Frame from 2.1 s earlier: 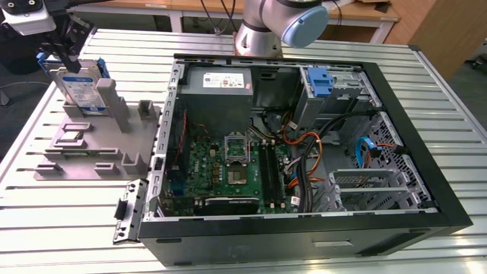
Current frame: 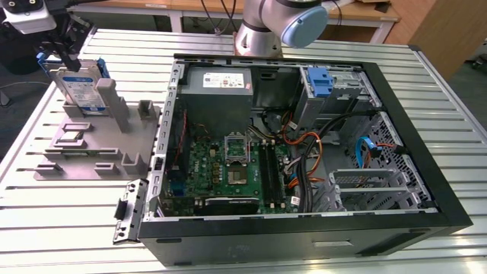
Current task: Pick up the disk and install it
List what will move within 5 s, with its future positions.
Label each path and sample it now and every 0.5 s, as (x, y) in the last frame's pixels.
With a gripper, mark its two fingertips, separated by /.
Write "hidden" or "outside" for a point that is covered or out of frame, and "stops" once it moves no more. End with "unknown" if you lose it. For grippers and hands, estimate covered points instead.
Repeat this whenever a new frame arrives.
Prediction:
gripper: (77, 69)/(77, 69) (76, 69)/(76, 69) (76, 68)/(76, 68) (76, 67)/(76, 67) (77, 65)/(77, 65) (78, 64)/(78, 64) (77, 63)/(77, 63) (75, 62)/(75, 62) (73, 61)/(73, 61) stops

